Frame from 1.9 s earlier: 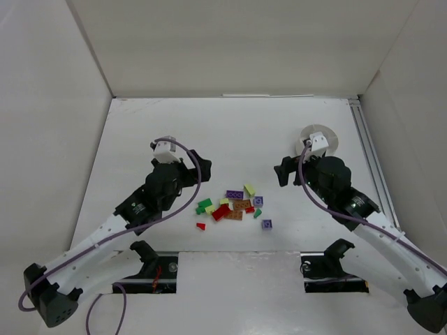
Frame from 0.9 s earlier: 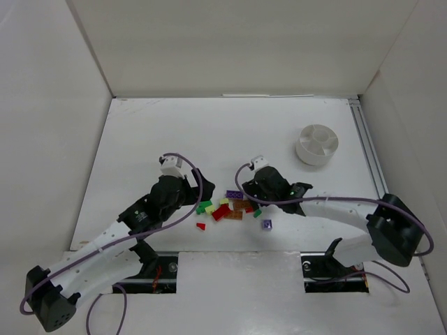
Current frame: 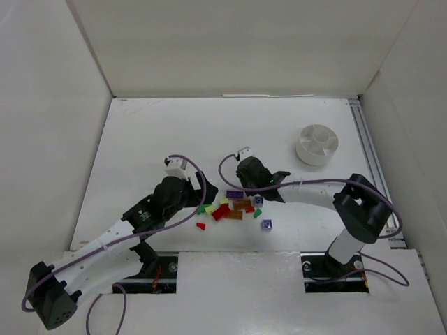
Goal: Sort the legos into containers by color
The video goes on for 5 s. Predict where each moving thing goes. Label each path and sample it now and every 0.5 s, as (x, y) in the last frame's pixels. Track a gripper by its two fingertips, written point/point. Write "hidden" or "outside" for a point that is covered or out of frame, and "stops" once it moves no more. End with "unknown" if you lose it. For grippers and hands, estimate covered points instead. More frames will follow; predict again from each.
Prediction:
square lime green brick: (210, 209) (210, 209) (210, 209) (210, 209) (210, 209) (210, 209) (210, 209) (210, 209) (210, 209) (213, 206) (218, 184)
flat green brick: (205, 204) (205, 204) (205, 204) (205, 204) (205, 204) (205, 204) (205, 204) (205, 204) (205, 204) (208, 201) (213, 180)
robot's left gripper: (194, 190)/(216, 188) (200, 177)/(223, 174) (206, 176)/(229, 173) (206, 176)/(229, 174) (205, 175)/(228, 173) (203, 175)/(225, 172) (193, 198)/(216, 191) (193, 201)/(214, 192) (195, 210)/(212, 201) (199, 205)/(213, 198) (206, 165)/(219, 158)
robot's right gripper: (246, 186)/(251, 183) (293, 141)/(298, 140) (303, 138)/(308, 136) (308, 144)/(313, 141) (311, 145)/(319, 140) (310, 146)/(321, 140) (288, 137)/(299, 131) (259, 164)/(267, 155) (264, 161)/(274, 153) (265, 163)/(275, 155) (247, 174)/(256, 159)

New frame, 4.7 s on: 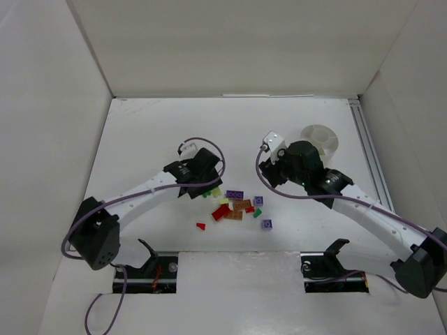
square lime green brick: (216, 192) (221, 175) (225, 159) (227, 154) hidden hidden hidden hidden (319, 152) hidden hidden
flat green brick: (210, 189) (217, 170) (223, 151) (223, 149) (220, 150) (210, 150) (209, 150) (210, 150) (213, 150) (222, 143) (226, 140)
robot's left gripper: (203, 190)/(216, 183) (208, 157)/(219, 150) (211, 154)/(221, 147) (213, 153)/(221, 147) (205, 154)/(213, 147) (195, 155)/(203, 148) (198, 155)/(208, 150) (197, 154)/(207, 148) (200, 153)/(210, 148) (210, 145)/(219, 141) (217, 142)/(225, 137)
robot's right gripper: (261, 173)/(271, 162) (233, 175)/(240, 159) (219, 168)/(226, 155) (219, 161)/(223, 156) (224, 170)/(228, 164) (257, 156)/(264, 152) (308, 143)/(317, 144) (315, 145)/(323, 146) (309, 143)/(321, 145) (257, 154)/(266, 145) (227, 160)/(235, 148)

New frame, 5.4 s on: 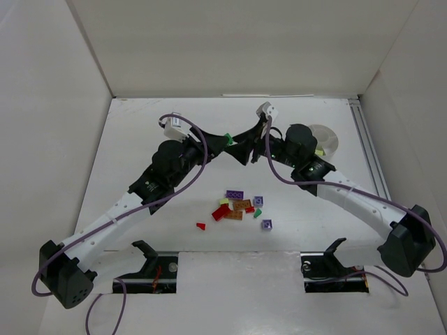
flat green brick: (228, 140) (228, 140) (248, 154) hidden hidden hidden hidden hidden hidden hidden hidden
small green brick: hidden hidden (213, 132) hidden hidden hidden (219, 86) (220, 86) (221, 86) (223, 86) (225, 86)
robot's left gripper: (219, 142)/(226, 137) (217, 142)/(224, 137) (204, 140)/(212, 134) (197, 126)/(206, 120) (199, 106)/(209, 103) (205, 89)/(214, 87) (209, 91)/(218, 89) (210, 88)/(219, 86) (211, 88)/(219, 86) (212, 88)/(220, 86) (216, 87)/(224, 86)
robot's right gripper: (224, 148)/(230, 139) (224, 147)/(228, 141) (248, 154)/(252, 149) (285, 138)/(292, 136) (306, 124)/(314, 124) (311, 114)/(319, 113) (312, 114)/(320, 113) (312, 114)/(320, 113) (312, 115)/(320, 114) (313, 117)/(320, 116) (322, 121)/(330, 120)

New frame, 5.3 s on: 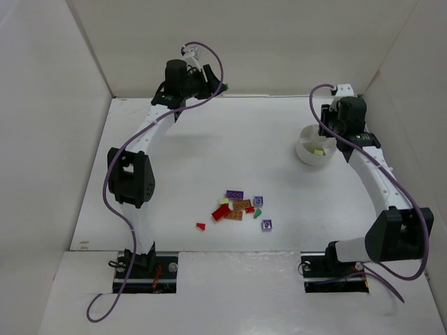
flat green brick: hidden (314, 144) (312, 143) (308, 140) hidden hidden hidden hidden (306, 139) stops
robot's left gripper: (217, 88)/(225, 87) (218, 89)/(226, 88) (219, 89)/(227, 87) (219, 89)/(227, 88) (219, 89)/(227, 87) (218, 89)/(227, 87) (217, 91)/(225, 90) (217, 94)/(226, 93) (234, 94)/(242, 95) (289, 120)/(296, 125) (301, 117)/(308, 122)
robot's right gripper: (321, 124)/(329, 123) (316, 137)/(323, 137) (313, 137)/(321, 136) (308, 130)/(315, 129) (306, 124)/(313, 124) (306, 122)/(313, 122) (305, 122)/(313, 122) (302, 122)/(315, 120) (310, 113)/(334, 113) (338, 136)/(364, 143) (337, 144)/(364, 149)

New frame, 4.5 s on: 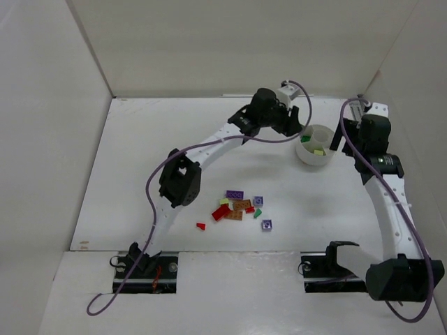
robot's left gripper: (293, 122)/(300, 127) (301, 117)/(308, 122) (304, 126)/(310, 131) (303, 124)/(314, 131) (283, 119)/(298, 126) (219, 130)/(240, 128) (189, 172)/(210, 165) (184, 181)/(205, 173) (185, 182)/(206, 174) (187, 181)/(208, 174) (192, 170)/(214, 165)
robot's right gripper: (338, 139)/(364, 145) (336, 144)/(364, 149) (334, 146)/(361, 150) (333, 147)/(359, 151) (330, 146)/(356, 149) (271, 175)/(291, 165) (255, 217)/(270, 206) (251, 218)/(264, 210) (257, 214)/(263, 211) (275, 171)/(283, 169) (304, 132)/(311, 132)

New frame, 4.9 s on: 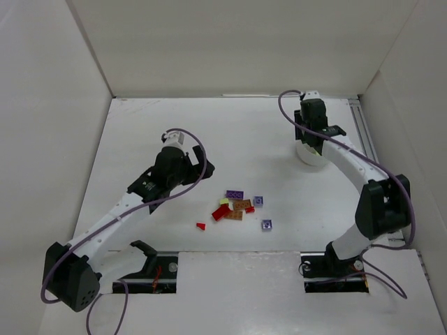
large red brick: (221, 212) (221, 212) (221, 212) hidden hidden (238, 193) (241, 191) (242, 190) (241, 180) (298, 142) hidden
robot's left gripper: (191, 172)/(213, 167) (195, 171)/(217, 167) (214, 191)/(236, 196) (214, 211)/(233, 218) (222, 211)/(228, 213) (230, 197)/(236, 200) (233, 193)/(238, 197) (234, 189)/(239, 194) (229, 183)/(245, 197) (214, 178)/(238, 186) (195, 191)/(218, 188)
robot's right gripper: (301, 131)/(309, 130) (303, 130)/(322, 128) (294, 136)/(313, 132) (291, 151)/(310, 146) (291, 153)/(310, 148) (276, 164)/(293, 156) (247, 182)/(256, 178) (240, 189)/(243, 188) (244, 178)/(247, 176) (301, 141)/(306, 142) (336, 127)/(343, 128)

